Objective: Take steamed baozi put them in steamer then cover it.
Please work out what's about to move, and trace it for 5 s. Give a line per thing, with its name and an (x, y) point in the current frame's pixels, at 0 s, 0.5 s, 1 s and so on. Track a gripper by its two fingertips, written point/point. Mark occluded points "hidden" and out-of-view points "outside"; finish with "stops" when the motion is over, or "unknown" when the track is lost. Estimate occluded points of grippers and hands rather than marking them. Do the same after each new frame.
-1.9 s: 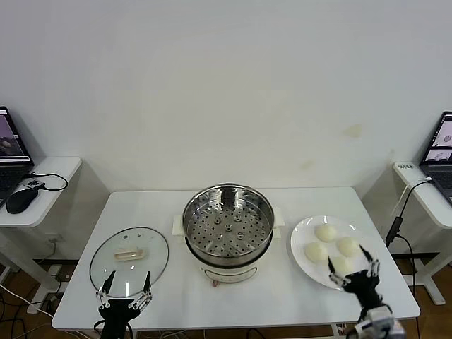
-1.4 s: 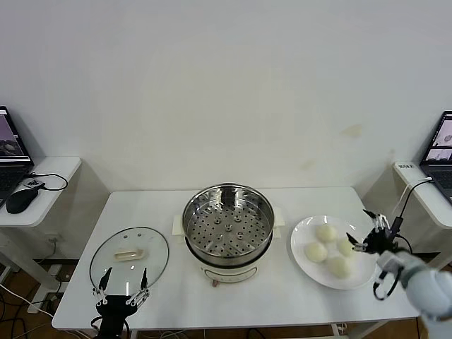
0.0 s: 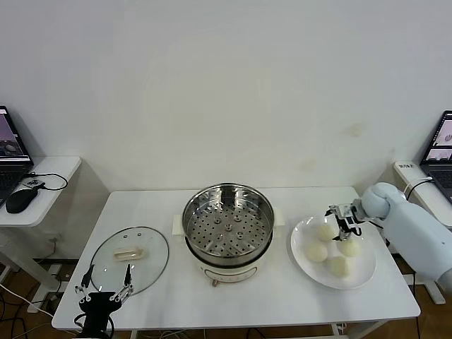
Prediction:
white baozi: (326, 232) (326, 232) (326, 231) (327, 227) (298, 202) (269, 177) (239, 188) (228, 201) (225, 204) stops
robot's left gripper: (92, 265)/(127, 265) (91, 266)/(126, 265) (90, 265)/(126, 264) (92, 263)/(128, 262) (95, 260)/(131, 260) (89, 260)/(125, 259) (83, 260)/(120, 258) (82, 258)/(119, 256) (82, 259)/(119, 257) (82, 254)/(119, 253) (84, 250)/(121, 249)
robot's right gripper: (325, 218)/(331, 240) (322, 223)/(328, 243) (324, 225)/(330, 240) (328, 215)/(333, 230) (312, 176)/(318, 193) (255, 165)/(265, 182) (226, 190)/(240, 202) (220, 199)/(236, 208) (215, 196)/(236, 207) (228, 176)/(251, 192) (298, 182)/(313, 207)

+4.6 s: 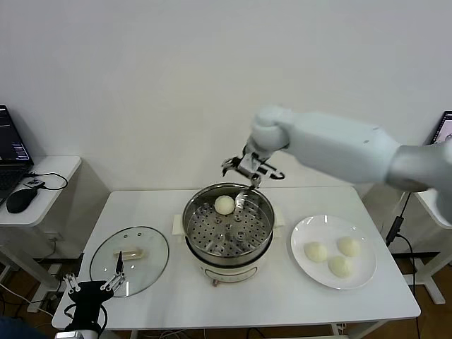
white baozi: (316, 252) (316, 252) (316, 252) (316, 252) (315, 251) (315, 251) (307, 237) (291, 204) (260, 189) (220, 204) (205, 216)
robot's left gripper: (81, 253)/(119, 252) (85, 250)/(121, 249) (83, 249)/(119, 249) (77, 250)/(114, 249) (76, 251)/(113, 250) (76, 251)/(113, 250) (76, 250)/(113, 248) (77, 246)/(114, 245) (74, 244)/(112, 243) (72, 244)/(109, 242) (69, 243)/(108, 241)
robot's right gripper: (240, 172)/(261, 189) (311, 190)/(324, 216) (333, 226)/(342, 254) (326, 235)/(333, 260) (315, 241)/(321, 263) (313, 244)/(317, 261) (321, 232)/(324, 249) (304, 186)/(307, 205) (249, 181)/(250, 200) (216, 199)/(216, 217) (205, 211)/(205, 229)

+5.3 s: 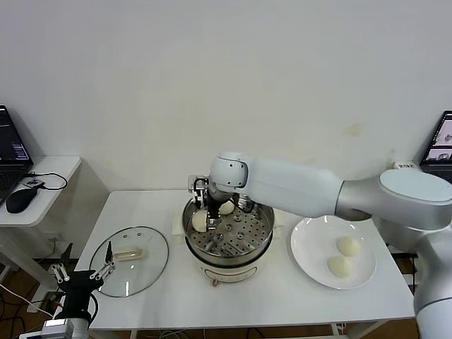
white baozi: (340, 266) (340, 266) (340, 266) (340, 266) (340, 266) (340, 263) (341, 257) (334, 247) (295, 216) (256, 197) (226, 221)
robot's left gripper: (70, 244)/(108, 241) (74, 243)/(111, 241) (80, 243)/(117, 243) (80, 246)/(117, 246) (77, 248)/(114, 247) (76, 248)/(113, 247) (76, 248)/(113, 247) (76, 247)/(113, 246) (77, 244)/(115, 243) (73, 243)/(111, 242) (71, 242)/(109, 240)
robot's right gripper: (209, 205)/(210, 230) (254, 189)/(261, 215) (324, 212)/(335, 240) (352, 245)/(363, 273) (348, 253)/(358, 280) (340, 255)/(347, 280) (338, 257)/(342, 277) (340, 233)/(344, 252) (304, 184)/(307, 203) (245, 191)/(254, 210) (217, 219)/(232, 233)

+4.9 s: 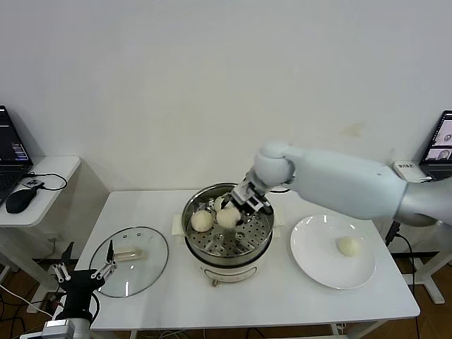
white baozi: (228, 218) (218, 233) (221, 238) stops
white baozi: (348, 246) (348, 246) (348, 246) (348, 246) (348, 246) (348, 246) (348, 246) (348, 246) (348, 246) (347, 243) (353, 236)
robot's left gripper: (71, 242)/(109, 240) (71, 243)/(109, 241) (72, 244)/(110, 241) (69, 241)/(108, 238) (73, 235)/(112, 234) (81, 235)/(118, 235) (81, 237)/(118, 238) (77, 239)/(114, 239) (76, 241)/(113, 241) stops
robot's right gripper: (221, 214)/(235, 230) (211, 231)/(229, 242) (211, 234)/(234, 246) (218, 211)/(242, 228) (274, 188)/(286, 213) (336, 208)/(344, 235) (357, 230)/(363, 256) (352, 235)/(357, 260) (345, 234)/(349, 257) (347, 237)/(350, 255) (351, 230)/(354, 246)

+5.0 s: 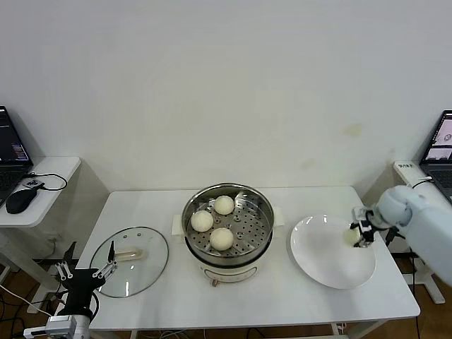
white baozi: (353, 236) (323, 194) (263, 190) (248, 209) (247, 218) stops
robot's left gripper: (73, 242)/(111, 241) (81, 239)/(118, 239) (80, 240)/(118, 239) (78, 241)/(115, 239) (78, 240)/(116, 239) (78, 240)/(115, 239) (83, 239)/(120, 238) (89, 238)/(125, 242) (111, 243)/(130, 259) (126, 246)/(131, 264) (127, 237)/(129, 255)
robot's right gripper: (351, 230)/(354, 246) (318, 187)/(320, 205) (263, 184)/(264, 202) (246, 204)/(247, 221) (247, 213)/(248, 230) (246, 201)/(247, 226) (247, 183)/(240, 210) (273, 169)/(251, 191) (355, 191)/(324, 200) (402, 205)/(365, 209) (408, 214)/(371, 217)

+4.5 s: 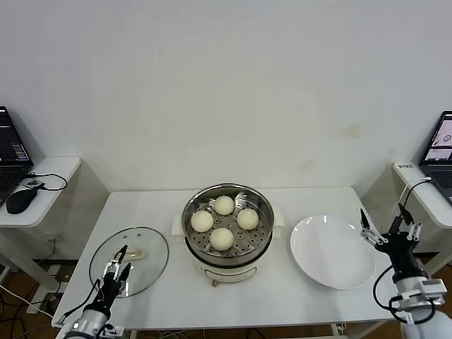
glass lid with cream handle: (129, 262) (129, 262) (129, 262) (126, 259) (118, 251) (110, 242) (124, 220) (164, 210) (206, 210) (227, 215) (229, 219)
robot's left gripper: (126, 246)/(131, 264) (127, 237)/(129, 255) (126, 230)/(128, 247) (125, 230)/(128, 243) (124, 235)/(125, 238) (110, 222)/(111, 223) (112, 190)/(113, 192) (155, 181)/(156, 183) (203, 181)/(203, 183) (228, 187)/(228, 189) (232, 192)/(232, 193)
robot's right gripper: (402, 205)/(365, 209) (408, 214)/(371, 217) (406, 221)/(368, 223) (400, 224)/(364, 227) (398, 224)/(362, 227) (392, 224)/(356, 227) (383, 229)/(348, 233) (374, 236)/(340, 240) (370, 241)/(337, 243) (365, 243)/(332, 247) (360, 245)/(328, 249)

